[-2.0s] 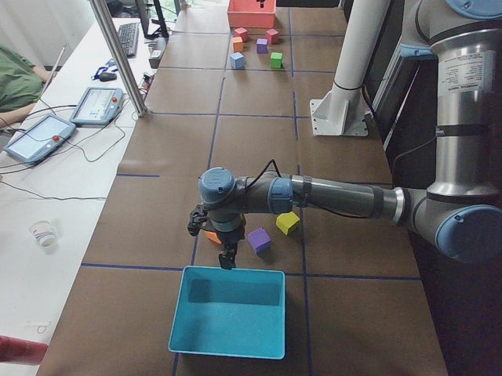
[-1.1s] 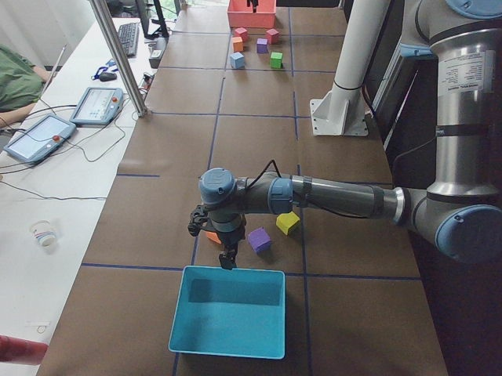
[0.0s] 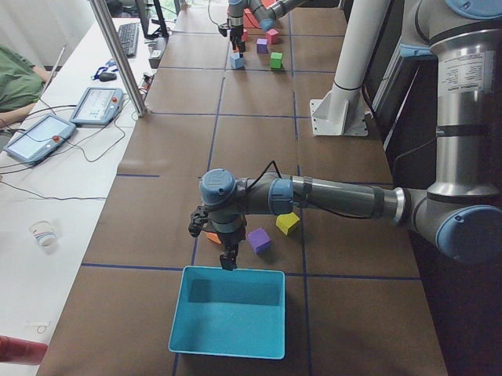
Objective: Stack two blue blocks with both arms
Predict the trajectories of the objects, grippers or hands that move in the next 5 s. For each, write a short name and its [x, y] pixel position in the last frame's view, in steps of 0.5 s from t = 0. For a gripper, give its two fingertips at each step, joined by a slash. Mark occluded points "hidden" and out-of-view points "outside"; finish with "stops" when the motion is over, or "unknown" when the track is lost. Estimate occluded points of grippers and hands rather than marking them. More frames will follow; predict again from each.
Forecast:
light blue block: [237, 60] [236, 61] [235, 62] [229, 74] [232, 99] [234, 112] stops
robot's left gripper: [234, 267]/[242, 241] [234, 267]/[243, 241] [234, 267]/[243, 241] [234, 267]/[243, 241] [234, 267]/[242, 241] [234, 267]/[243, 241] [234, 267]/[242, 241] [234, 267]/[242, 241] [232, 265]/[240, 239] [218, 254]/[229, 229] [200, 236]/[213, 213]
robot's right gripper: [240, 59]/[234, 52] [243, 65]/[236, 58] [239, 68]/[235, 63] [232, 79]/[233, 74] [233, 105]/[235, 99] [236, 119]/[239, 112] [233, 117]/[237, 107] [224, 88]/[227, 78] [223, 49]/[222, 41] [238, 20]/[234, 14] [257, 3]/outside

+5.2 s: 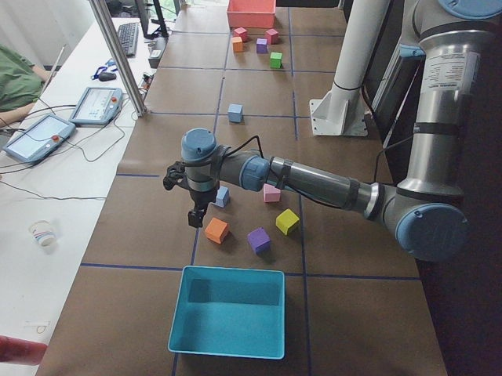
light blue block: [220, 197] [220, 197] [220, 197] [220, 197] [218, 181] [216, 164] [218, 145] [228, 122] [235, 103] stops
robot's left gripper: [200, 227]/[213, 205] [211, 206]/[224, 187] [214, 200]/[224, 183] [217, 204]/[226, 187] [217, 200]/[224, 188] [215, 184]/[220, 174] [217, 140]/[220, 132] [229, 113]/[231, 106] [233, 108]/[235, 101] [234, 110]/[237, 101] [232, 108]/[236, 96]

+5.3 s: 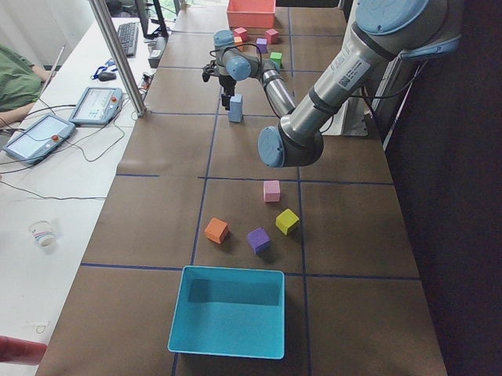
robot's left gripper: [229, 109]/[233, 96] [217, 146]/[225, 132] [206, 207]/[216, 186] [231, 258]/[236, 232] [244, 275]/[246, 247] [248, 275]/[250, 247] [245, 268]/[248, 240] [246, 269]/[249, 241] [245, 268]/[249, 240] [243, 265]/[247, 238] [242, 264]/[246, 237]

